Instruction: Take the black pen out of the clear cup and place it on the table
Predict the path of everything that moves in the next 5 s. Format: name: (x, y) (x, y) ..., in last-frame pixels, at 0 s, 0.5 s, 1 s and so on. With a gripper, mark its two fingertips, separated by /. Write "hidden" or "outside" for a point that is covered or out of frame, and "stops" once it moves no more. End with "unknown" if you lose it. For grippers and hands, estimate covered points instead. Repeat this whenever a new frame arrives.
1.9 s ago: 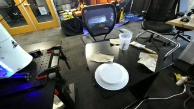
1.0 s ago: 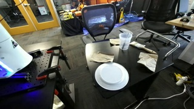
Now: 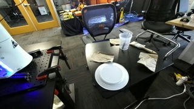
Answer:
gripper: outside outside outside outside outside outside (118, 5)/(113, 4) (120, 17)/(113, 15) (123, 23)/(115, 21) (124, 27)/(120, 26) (126, 30)/(122, 28)

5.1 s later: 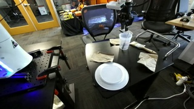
black pen: (125, 41) (125, 41) (126, 41) (126, 41) (126, 41) (128, 37) (131, 26) (133, 15) (134, 14) (132, 25) (130, 35)
gripper: (127, 30)/(123, 29) (127, 33)/(124, 32) (128, 36)/(125, 34) (130, 38)/(127, 36) (130, 38)/(128, 37) (131, 36)/(130, 35) (135, 22)/(134, 22) (136, 6)/(135, 6) (140, 3)/(138, 3) (136, 18)/(134, 18) (133, 27)/(132, 27)

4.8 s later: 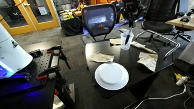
black pen: (129, 33) (131, 37) (132, 40) (133, 48) (133, 55) (133, 60) (134, 63) (136, 64) (140, 65) (143, 66) (143, 66)
gripper: (134, 27)/(132, 27) (133, 27)/(132, 27) (135, 35)/(133, 35) (136, 44)/(134, 44) (135, 50)/(133, 50) (133, 55)/(131, 55) (136, 58)/(134, 58) (136, 57)/(133, 58) (142, 52)/(130, 54) (151, 37)/(133, 42) (152, 32)/(134, 38)

